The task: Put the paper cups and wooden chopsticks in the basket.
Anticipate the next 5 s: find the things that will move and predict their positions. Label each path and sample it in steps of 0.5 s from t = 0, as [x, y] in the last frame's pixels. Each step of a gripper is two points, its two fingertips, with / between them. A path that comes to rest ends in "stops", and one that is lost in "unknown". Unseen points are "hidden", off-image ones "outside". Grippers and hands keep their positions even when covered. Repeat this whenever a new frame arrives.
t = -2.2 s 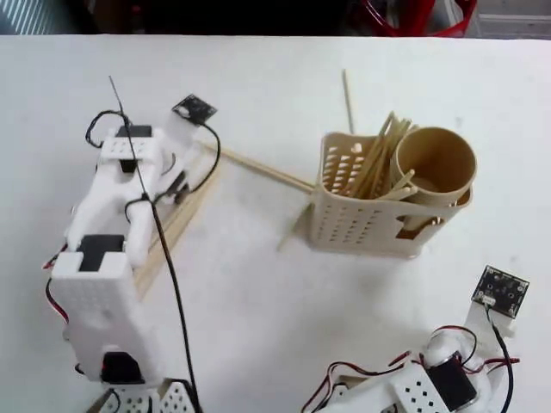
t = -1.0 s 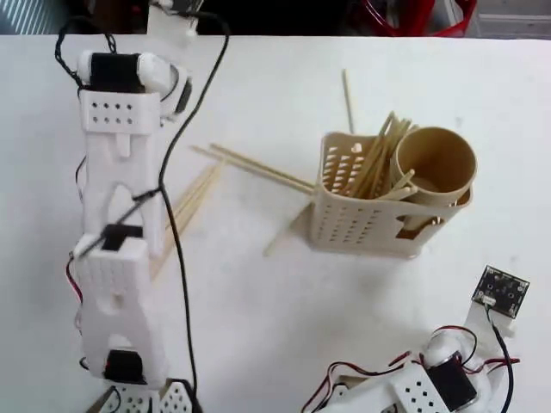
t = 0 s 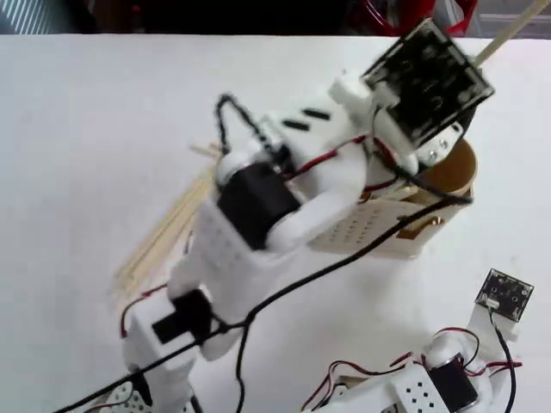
wooden chopstick: [461, 77] [379, 142] [364, 170] [349, 198] [346, 203] stops
wooden chopstick: [170, 225] [170, 225] [170, 225] [170, 225] [170, 225] [170, 225] [171, 224] [177, 219] stops
left gripper: [468, 60]/[476, 67] [424, 41]/[445, 55] [305, 109]/[321, 119] [187, 177]/[197, 183] [171, 204]/[181, 210] [179, 215]/[189, 221] [183, 204]/[192, 209] [194, 193]/[203, 198] [195, 192]/[205, 198] [193, 198]/[209, 208] [188, 199]/[213, 214]

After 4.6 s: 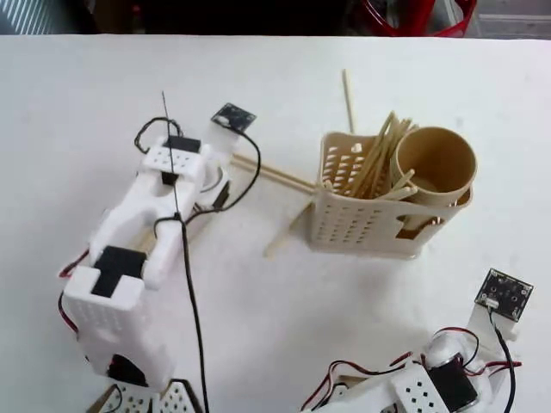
wooden chopstick: [172, 228] [172, 228] [174, 226] [177, 223] [185, 214] [195, 201] [267, 153] [380, 82] [348, 213] [377, 283] [405, 295]
wooden chopstick: [178, 218] [178, 218] [178, 218] [178, 218] [184, 210] [193, 198] [264, 151] [377, 79] [366, 141] [356, 167] [352, 168]
left gripper: [193, 200]/[210, 210] [187, 198]/[214, 215] [186, 198]/[210, 213] [188, 198]/[201, 207] [195, 190]/[204, 196] [206, 177]/[215, 183] [275, 130]/[285, 137] [381, 59]/[395, 70] [384, 67]/[406, 79] [365, 77]/[384, 88] [290, 122]/[302, 129]
right gripper: [474, 339]/[480, 342] [474, 339]/[480, 342] [474, 339]/[480, 342] [474, 339]/[480, 342] [474, 339]/[480, 342] [474, 339]/[480, 342] [474, 339]/[480, 342] [474, 339]/[480, 342] [474, 339]/[480, 342] [474, 339]/[480, 342] [455, 334]/[466, 329]

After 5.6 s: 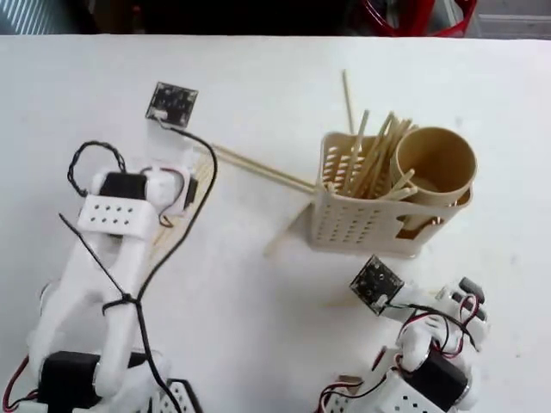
wooden chopstick: [405, 295] [405, 295] [405, 295] [405, 295] [405, 295] [406, 295] [411, 295] [418, 294] [421, 303] [410, 287] [389, 234]
right gripper: [418, 325]/[437, 303] [439, 306]/[451, 282] [444, 306]/[446, 281] [433, 310]/[430, 285] [428, 305]/[426, 287] [422, 297]/[422, 289] [416, 298]/[415, 291] [423, 299]/[424, 293] [434, 316]/[438, 309] [425, 307]/[431, 301] [405, 264]/[412, 261]

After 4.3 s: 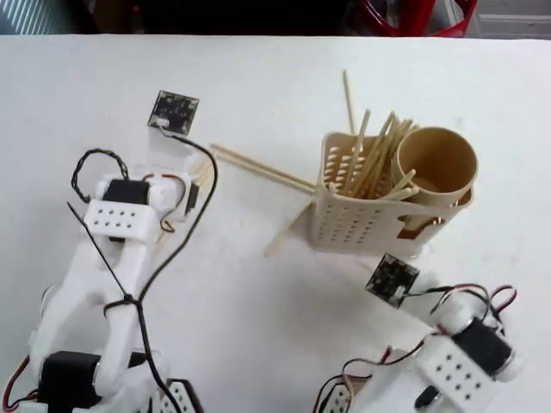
wooden chopstick: [418, 308] [398, 255] [404, 175] [395, 102] [374, 84] [346, 167] [340, 187] stops
wooden chopstick: [165, 215] [165, 215] [165, 215] [165, 215] [165, 215] [165, 215] [165, 215] [165, 215] [164, 214] [158, 207] [156, 194]
wooden chopstick: [161, 213] [161, 213] [161, 213] [161, 213] [161, 213] [161, 213] [161, 213] [161, 213] [160, 211] [154, 204] [146, 195]
left gripper: [170, 206]/[177, 208] [170, 206]/[177, 208] [172, 207]/[178, 209] [172, 207]/[179, 209] [172, 207]/[179, 209] [167, 206]/[174, 208] [157, 199]/[174, 205] [153, 200]/[175, 210] [153, 202]/[176, 215] [159, 195]/[171, 202] [163, 176]/[171, 181]
right gripper: [433, 324]/[438, 318] [413, 281]/[420, 277] [403, 206]/[414, 204] [384, 118]/[396, 119] [367, 94]/[384, 94] [393, 116]/[407, 115] [422, 217]/[431, 215] [427, 274]/[435, 273] [428, 307]/[435, 307] stops

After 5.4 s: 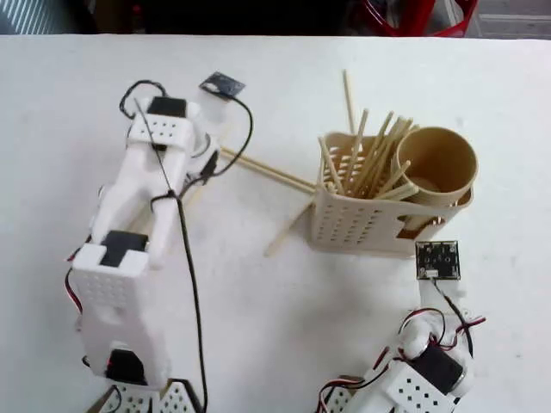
wooden chopstick: [181, 191] [179, 203] [179, 203] [181, 195] [220, 149] [346, 90] [382, 94] [365, 163] [361, 176] stops
wooden chopstick: [182, 217] [219, 215] [220, 213] [221, 213] [223, 210] [223, 210] hidden hidden [223, 210] stops
left gripper: [189, 176]/[197, 181] [186, 188]/[203, 198] [185, 191]/[201, 200] [189, 182]/[196, 187] [228, 129]/[236, 133] [353, 63]/[363, 68] [393, 54]/[405, 61] [384, 63]/[402, 73] [300, 70]/[312, 76] [116, 145]/[130, 147] [147, 202]/[168, 211]
right gripper: [430, 308]/[437, 308] [430, 308]/[437, 308] [430, 308]/[437, 308] [430, 308]/[437, 308] [430, 308]/[437, 308] [436, 312]/[443, 312] [457, 323]/[464, 326] stops

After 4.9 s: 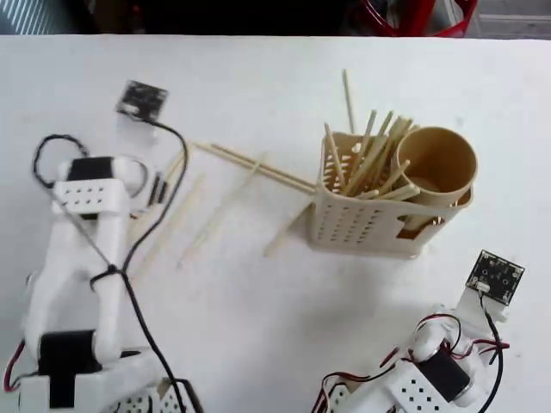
wooden chopstick: [164, 234] [164, 234] [165, 231] [182, 199] [276, 129] [362, 103] [379, 105] [370, 137] [351, 198] stops
left gripper: [139, 200]/[160, 207] [172, 208]/[191, 218] [179, 200]/[187, 205] [196, 161]/[203, 165] [296, 81]/[304, 86] [382, 54]/[393, 60] [399, 61]/[410, 67] [358, 57]/[370, 64] [242, 72]/[257, 80] [110, 182]/[130, 190] [121, 205]/[145, 206]

